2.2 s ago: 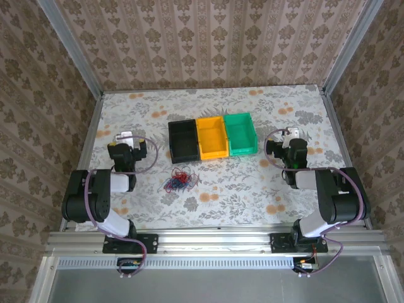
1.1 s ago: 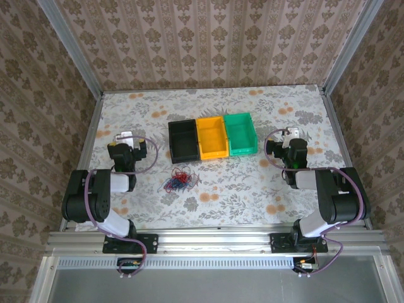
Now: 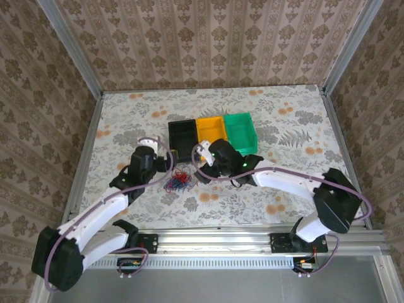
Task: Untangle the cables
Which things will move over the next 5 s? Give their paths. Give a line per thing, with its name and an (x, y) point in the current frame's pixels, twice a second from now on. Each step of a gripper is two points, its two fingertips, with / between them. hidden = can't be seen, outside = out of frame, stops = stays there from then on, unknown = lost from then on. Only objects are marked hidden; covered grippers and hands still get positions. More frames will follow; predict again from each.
red cable: (186, 179) (186, 179) (186, 179) (189, 176) (206, 162) (246, 145) (267, 135) (259, 120) (245, 124) (240, 133) (240, 134)
red cable: (181, 177) (181, 177) (181, 177) (184, 176) (193, 166) (194, 162) (199, 163) (209, 168) (214, 170) stops
red cable: (180, 178) (180, 178) (180, 178) (181, 177) (187, 167) (187, 162) (192, 164) (199, 169) (202, 171) stops
red cable: (175, 182) (175, 182) (175, 182) (178, 179) (184, 170) (185, 165) (189, 166) (196, 171) (198, 173) stops
black cable: (179, 181) (179, 181) (179, 181) (181, 180) (185, 172) (184, 168) (188, 170) (195, 174) (198, 176) (199, 176) (201, 176)
black cable: (176, 182) (176, 182) (176, 182) (179, 181) (182, 173) (182, 169) (186, 170) (193, 174) (196, 176) stops
blue cable: (181, 184) (181, 184) (182, 184) (186, 182) (188, 176) (187, 172) (192, 173) (199, 178) (202, 180) stops
blue cable: (174, 184) (174, 184) (175, 184) (179, 182) (184, 176) (184, 172) (189, 173) (196, 178) (199, 179) stops
robot's left gripper: (149, 151)/(171, 151) (159, 174)/(175, 175) (163, 178)/(176, 179) (170, 181)/(175, 181) (173, 173)/(173, 173) (169, 170)/(169, 170) (172, 170)/(172, 170) (186, 174)/(186, 174) (188, 175)/(188, 175) (189, 175)/(189, 175) (191, 174)/(191, 174)
robot's right gripper: (198, 170)/(211, 156) (190, 179)/(199, 167) (193, 173)/(194, 172) (199, 173)/(199, 173) (220, 162)/(220, 162) (262, 146)/(262, 146) (280, 138)/(280, 138) (271, 108)/(271, 108) (254, 121)/(254, 121) (244, 126)/(255, 127) (215, 164)/(224, 162)

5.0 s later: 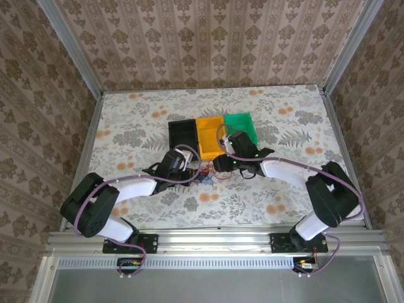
red cable: (217, 170) (217, 170) (220, 168) (238, 161) (266, 153) (242, 135) stops
red cable: (204, 172) (204, 172) (204, 171) (202, 170) (199, 169) (203, 171) (203, 171) (203, 171) (203, 171) (204, 170) (216, 168)
robot's left gripper: (191, 174)/(191, 174) (191, 174)/(192, 174) (191, 174)/(191, 174) (186, 172)/(187, 172) (186, 172)/(186, 172) (191, 174)/(191, 174) (189, 173)/(192, 174) (189, 174)/(191, 175) (189, 175)/(191, 176) (189, 175)/(189, 175) (179, 171)/(179, 171)
robot's right gripper: (215, 164)/(224, 161) (213, 165)/(220, 162) (220, 163)/(220, 163) (254, 155)/(254, 155) (275, 146)/(275, 146) (247, 124)/(253, 125) (218, 148)/(225, 147) (204, 166)/(209, 164) (202, 169)/(208, 167) (206, 168)/(206, 168) (227, 165)/(227, 165)

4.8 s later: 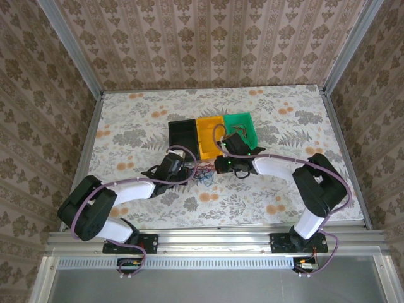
red cable: (206, 169) (231, 168) (248, 161) (252, 148) (241, 135) (239, 132) stops
red cable: (201, 171) (208, 171) (201, 170) (205, 170) (206, 170) (207, 170) (213, 168) (220, 166) (246, 165) (261, 145) (251, 123)
black cable: (200, 174) (190, 175) (191, 174) (195, 173) (197, 173) (197, 173) (196, 173) stops
black cable: (196, 175) (187, 175) (187, 174) (191, 173) stops
blue cable: (205, 178) (193, 179) (195, 177) (199, 176) stops
blue cable: (200, 177) (188, 177) (191, 175) (195, 174) stops
robot's left gripper: (183, 172)/(183, 172) (167, 174)/(167, 174) (171, 173)/(171, 173) (178, 173)/(179, 173) (180, 173)/(180, 173) (180, 175)/(180, 175) (181, 176)/(181, 176) (179, 175)/(180, 175) (175, 174)/(175, 174) stops
robot's right gripper: (218, 165)/(218, 165) (251, 165)/(251, 165) (261, 165)/(261, 165) (265, 153)/(265, 153) (245, 126)/(253, 128) (208, 157)/(216, 157) (211, 168)/(214, 168) (213, 168)/(213, 168) (252, 166)/(252, 166) (276, 156)/(276, 156) (249, 123)/(256, 126)

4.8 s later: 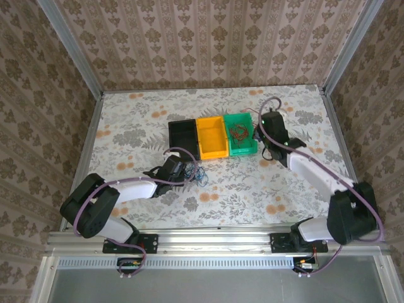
red cable: (254, 121) (246, 125) (241, 128) stops
black cable: (194, 172) (194, 172) (194, 172) (196, 172) (207, 172) (215, 170) (216, 170) (217, 170) (220, 170) (228, 170) (254, 172)
black cable: (191, 172) (191, 172) (191, 172) (192, 172) (201, 172) (209, 170) (209, 170) (210, 170) (211, 170) (209, 170) (200, 171)
blue cable: (199, 175) (199, 175) (199, 175) (201, 176) (211, 175) (221, 172) (221, 172) (223, 172) (225, 172) (225, 172) (217, 173)
blue cable: (195, 173) (195, 173) (195, 173) (196, 173) (203, 173) (209, 172) (209, 171) (211, 171) (213, 170) (215, 170) (207, 172)
robot's left gripper: (176, 173)/(176, 173) (176, 174)/(176, 174) (176, 174)/(176, 174) (176, 174)/(176, 174) (184, 171)/(184, 171) (176, 176)/(187, 177) (190, 175)/(200, 178) (194, 174)/(198, 176) (197, 172)/(204, 175) (208, 168)/(208, 168) (183, 167)/(183, 167)
robot's right gripper: (262, 128)/(263, 129) (233, 143)/(241, 144) (203, 171)/(209, 169) (201, 169)/(201, 169) (222, 170)/(222, 170) (237, 168)/(237, 168) (237, 169)/(237, 169) (238, 168)/(238, 168) (238, 169)/(238, 169) (239, 170)/(239, 170) (268, 166)/(268, 166)

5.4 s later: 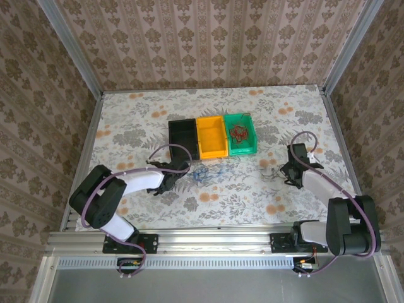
black cable: (274, 174) (280, 156) (262, 133) (222, 124) (212, 136) stops
black cable: (192, 173) (184, 179) (179, 183) (179, 183) (179, 183) (179, 183) (181, 182) (190, 180) (198, 177) (204, 174) (205, 173)
blue cable: (211, 174) (199, 180) (193, 184) (193, 184) (193, 184) (193, 184) (194, 184) (202, 181) (209, 178) (215, 177) (217, 175)
blue cable: (200, 174) (191, 177) (185, 179) (185, 179) (185, 179) (185, 179) (186, 178) (193, 177) (200, 176) (205, 175) (207, 174)
robot's left gripper: (153, 180)/(153, 180) (144, 175)/(144, 175) (150, 179)/(151, 179) (151, 178)/(151, 178) (152, 177)/(152, 177) (151, 177)/(151, 177) (151, 178)/(151, 178) (151, 178)/(159, 175) (198, 164)/(207, 168) (207, 173)/(214, 178) (211, 173)/(211, 173)
robot's right gripper: (293, 174)/(293, 174) (301, 173)/(301, 173) (281, 119)/(281, 119) (227, 112)/(228, 112) (195, 145)/(203, 143) (190, 184)/(197, 178) (192, 179)/(192, 179) (215, 168)/(215, 168) (216, 167)/(216, 167) (216, 168)/(216, 168) (220, 169)/(220, 169)

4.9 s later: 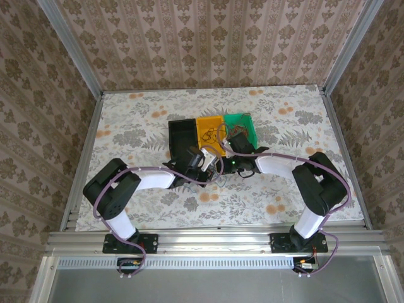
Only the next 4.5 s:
black cable: (206, 174) (201, 171) (178, 172) (157, 171) stops
blue cable: (216, 176) (223, 172) (241, 167) (262, 157) (259, 141) (200, 124) (194, 128) (188, 132) stops
blue cable: (206, 175) (210, 170) (195, 169) (171, 169) stops
robot's left gripper: (212, 174)/(212, 174) (193, 172)/(193, 172) (157, 169)/(157, 169) (133, 176)/(133, 176) (143, 173)/(143, 173) (142, 179)/(143, 179) (140, 182)/(141, 182) stops
robot's right gripper: (218, 168)/(218, 168) (242, 172)/(242, 172) (266, 171)/(266, 171) (282, 168)/(282, 168) (279, 138)/(279, 138) (215, 116)/(215, 116) (194, 122)/(194, 122) (198, 126)/(198, 126) (187, 130)/(192, 129) (180, 156)/(189, 152)

